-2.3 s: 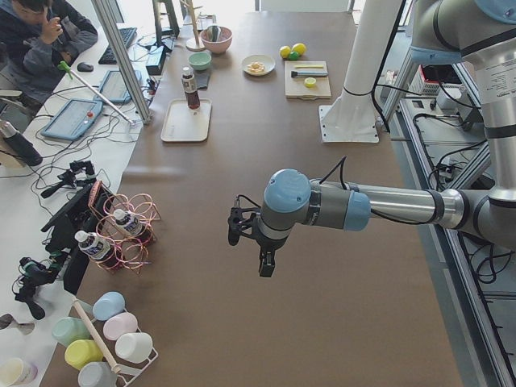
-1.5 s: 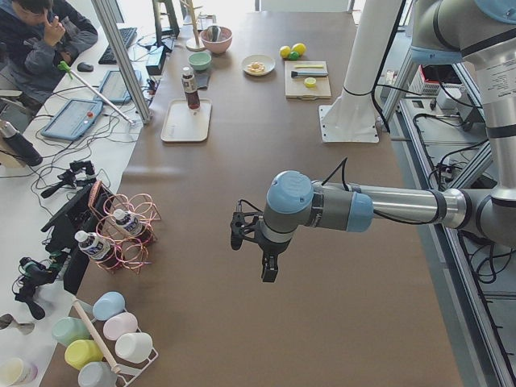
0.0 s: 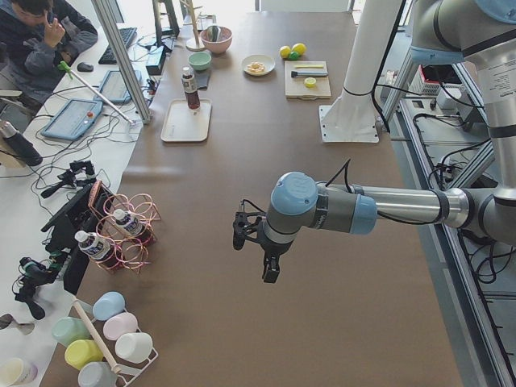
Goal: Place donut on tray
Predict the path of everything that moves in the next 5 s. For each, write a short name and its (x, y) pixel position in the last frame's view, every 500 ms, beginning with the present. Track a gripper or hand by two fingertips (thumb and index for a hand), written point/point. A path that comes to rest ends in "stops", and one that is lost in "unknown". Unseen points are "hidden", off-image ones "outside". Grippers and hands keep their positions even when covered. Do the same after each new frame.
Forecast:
human hand on the left: (46, 23)/(46, 12) (55, 52)/(58, 50) (58, 71)/(61, 75) (47, 69)/(52, 73) (34, 52)/(40, 57) (24, 41)/(30, 46) (17, 37)/(23, 41) (11, 32)/(16, 36) (8, 31)/(13, 35) (6, 30)/(11, 34) (5, 30)/(9, 34)
human hand on the right: (62, 55)/(66, 62) (59, 59)/(64, 66) (55, 65)/(59, 72) (49, 65)/(51, 72) (40, 53)/(39, 59) (33, 45)/(30, 50) (29, 42)/(27, 47) (25, 39)/(23, 44) (34, 44)/(35, 50) (47, 52)/(52, 57) (59, 58)/(67, 64)
robot's left gripper: (265, 277)/(267, 247) (265, 276)/(267, 246) (265, 273)/(267, 243) (265, 272)/(266, 242) (264, 268)/(266, 239) stops
robot's right gripper: outside outside outside outside (255, 11)/(256, 5) (256, 27)/(257, 21) (257, 35)/(256, 29) (256, 45)/(257, 39) (256, 52)/(257, 46) (255, 55)/(257, 50) (256, 56)/(256, 52)

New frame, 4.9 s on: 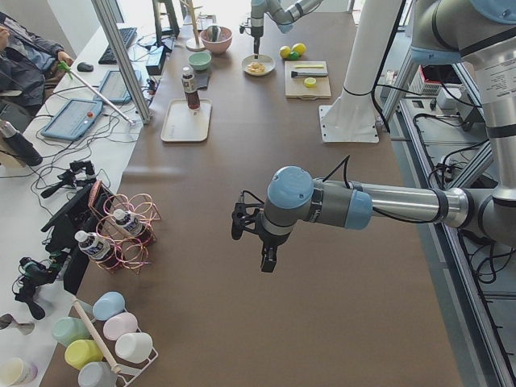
round white plate: (258, 65) (255, 68) (251, 71) (248, 74) (250, 83) (256, 90) (257, 91) (259, 93) stops
golden twisted donut: (256, 67) (252, 70) (248, 73) (245, 77) hidden (252, 93) (254, 94) (255, 96) (257, 97) stops
robot's left gripper: (264, 266)/(266, 236) (264, 266)/(266, 236) (261, 253)/(263, 223) (245, 203)/(245, 176) (246, 149)/(242, 127) (258, 124)/(254, 104) (266, 118)/(261, 102) (268, 114)/(263, 100) stops
robot's right gripper: (256, 56)/(256, 52) (256, 55)/(256, 55) (251, 56)/(251, 56) (251, 64)/(251, 64) (252, 74)/(252, 74) (253, 75)/(253, 75) (257, 77)/(257, 77) (261, 79)/(262, 79) (264, 82)/(264, 82) stops

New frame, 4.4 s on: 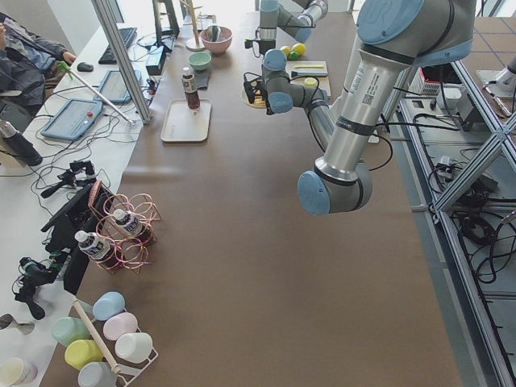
round white plate: (260, 96) (261, 96) (261, 95) (261, 94) (261, 94) (260, 95) (251, 100) (227, 111) (191, 125) (187, 125) (184, 124)
golden twisted donut: (257, 99) (258, 99) (258, 99) (259, 98) (259, 98) (258, 99) (249, 103) (226, 114) (190, 128) (186, 128) (183, 128)
human hand on the left: (2, 24)/(5, 27) (2, 25)/(5, 28) (2, 26)/(6, 29) (2, 26)/(6, 29) (3, 26)/(7, 29) (3, 26)/(8, 30) (4, 27)/(9, 31) (4, 28)/(9, 32) (11, 31)/(18, 37) (26, 46)/(32, 51) (42, 61)/(47, 65)
human hand on the right: (64, 56)/(69, 64) (64, 56)/(69, 64) (64, 56)/(69, 64) (64, 56)/(69, 64) (64, 56)/(69, 64) (64, 56)/(69, 64) (64, 56)/(69, 64) (63, 56)/(68, 64) (39, 53)/(45, 59) (45, 58)/(49, 65) (51, 63)/(53, 71)
robot's left gripper: (268, 114)/(263, 101) (268, 114)/(263, 102) (268, 114)/(264, 103) (269, 113)/(265, 103) (270, 112)/(267, 104) (268, 107)/(268, 107) (267, 109)/(266, 108) (237, 123)/(236, 122) (203, 136)/(203, 135) (194, 136)/(193, 136) (195, 134)/(194, 132)
robot's right gripper: (265, 83)/(265, 83) (265, 83)/(265, 82) (266, 81)/(266, 81) (266, 81)/(266, 81) (266, 80)/(266, 80) (266, 80)/(266, 80) (265, 78)/(267, 76) (266, 71)/(269, 67) (265, 70)/(269, 65) stops

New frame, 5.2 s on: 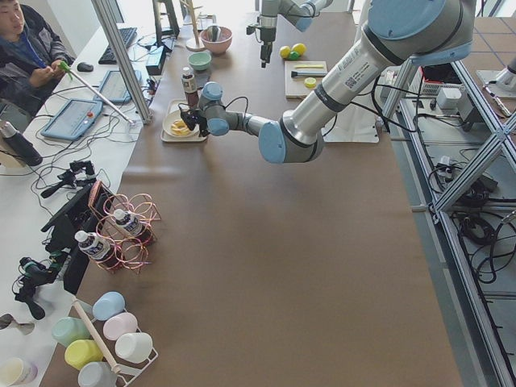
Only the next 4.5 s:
reacher stick with green handle: (96, 93) (96, 93) (96, 93) (96, 93) (96, 93) (96, 93) (97, 93) (91, 84) (69, 55) (57, 39)
human hand on the left: (48, 68)/(54, 72) (46, 63)/(52, 67) (45, 59)/(50, 63) (43, 55)/(49, 59) (49, 57)/(56, 65) (56, 59)/(63, 70) (61, 60)/(69, 74) (62, 63)/(71, 76) (59, 68)/(67, 76) (58, 71)/(64, 76)
human hand on the right: (53, 65)/(55, 74) (52, 61)/(53, 69) (51, 57)/(51, 64) (50, 52)/(49, 60) (51, 53)/(53, 61) stops
robot's left gripper: (199, 136)/(194, 129) (205, 146)/(197, 130) (203, 171)/(201, 152) (208, 204)/(213, 183) (223, 243)/(233, 219) (235, 261)/(246, 235) (234, 272)/(246, 246) (235, 277)/(247, 250) (237, 277)/(249, 250) (241, 277)/(252, 250)
robot's right gripper: (263, 67)/(267, 62) (260, 62)/(264, 57) (258, 49)/(259, 43) (253, 30)/(253, 24) (251, 17)/(251, 11) (253, 10)/(252, 3) (254, 8)/(253, 2) (253, 5)/outside (249, 2)/outside (249, 0)/outside

